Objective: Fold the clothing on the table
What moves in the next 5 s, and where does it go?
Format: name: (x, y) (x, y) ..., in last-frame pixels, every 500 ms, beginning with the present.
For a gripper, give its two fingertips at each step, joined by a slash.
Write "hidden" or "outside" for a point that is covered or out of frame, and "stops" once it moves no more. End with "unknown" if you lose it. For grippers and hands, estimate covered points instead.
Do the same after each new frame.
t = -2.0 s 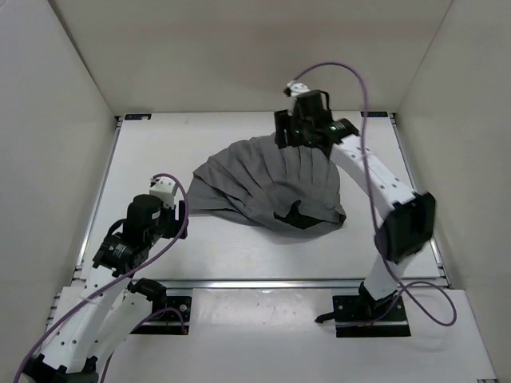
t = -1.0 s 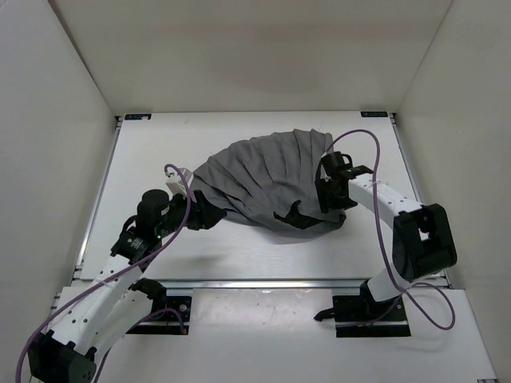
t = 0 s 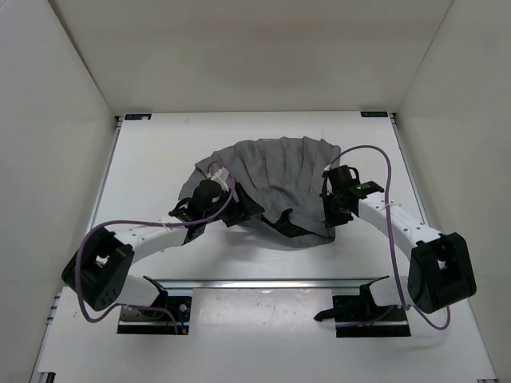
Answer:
grey pleated skirt: (267, 190) (269, 183) (265, 167) (256, 143) (249, 132) (248, 195) stops
robot's left gripper: (250, 217)/(264, 209) (256, 217)/(256, 217) (215, 162)/(215, 162) (214, 102)/(215, 101) (217, 160)/(218, 159) (206, 222)/(220, 215) (204, 239)/(218, 231) (207, 244)/(213, 241) (208, 244)/(208, 244) stops
robot's right gripper: (327, 225)/(327, 225) (330, 219)/(330, 219) (329, 173)/(329, 173) (315, 115)/(315, 115) (315, 162)/(315, 162) (312, 216)/(317, 217) (298, 240)/(303, 239) (302, 244)/(310, 242) (312, 242)/(313, 242) (314, 243)/(320, 242) (307, 249)/(318, 249)

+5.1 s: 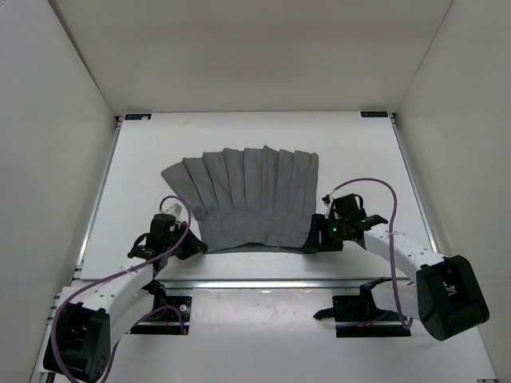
grey pleated skirt: (249, 198) (248, 197) (250, 198) (251, 199) (254, 202) (255, 211) (258, 197) (262, 188) (262, 186) (262, 186) (257, 184)
robot's left gripper: (206, 246)/(206, 246) (204, 243)/(204, 243) (203, 253)/(214, 249) (214, 249)/(215, 249) (212, 241)/(212, 241) (207, 234)/(207, 234) (209, 193)/(209, 192) (203, 167)/(210, 157) (201, 205)/(212, 197) (203, 223)/(215, 216) (212, 217)/(212, 217)
robot's right gripper: (305, 248)/(315, 249) (311, 240)/(311, 240) (311, 237)/(311, 237) (311, 241)/(311, 241) (317, 239)/(317, 239) (318, 246)/(318, 246) (315, 176)/(315, 176) (310, 157)/(318, 164) (329, 183)/(340, 191) (325, 193)/(330, 196) (324, 192)/(324, 192)

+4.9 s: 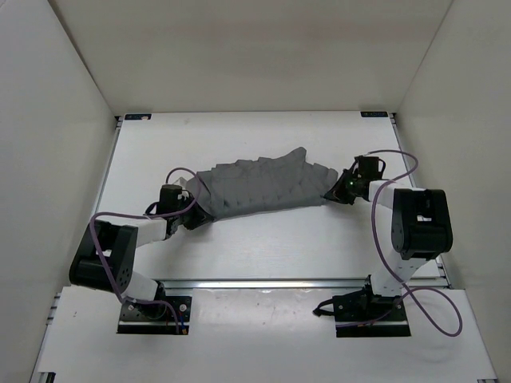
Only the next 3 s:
grey pleated skirt: (262, 185) (244, 179) (226, 190) (223, 194) (224, 193) (226, 191) (228, 189)
robot's left gripper: (212, 218)/(212, 218) (212, 217)/(212, 217) (211, 219)/(211, 219) (211, 221)/(211, 221) (212, 222)/(212, 222) (203, 221)/(211, 216) (194, 214)/(213, 206)
robot's right gripper: (325, 196)/(325, 196) (287, 153)/(287, 153) (223, 199)/(223, 199) (216, 216)/(216, 216) (206, 200)/(206, 200) (210, 206)/(215, 203) (252, 170)/(261, 160)

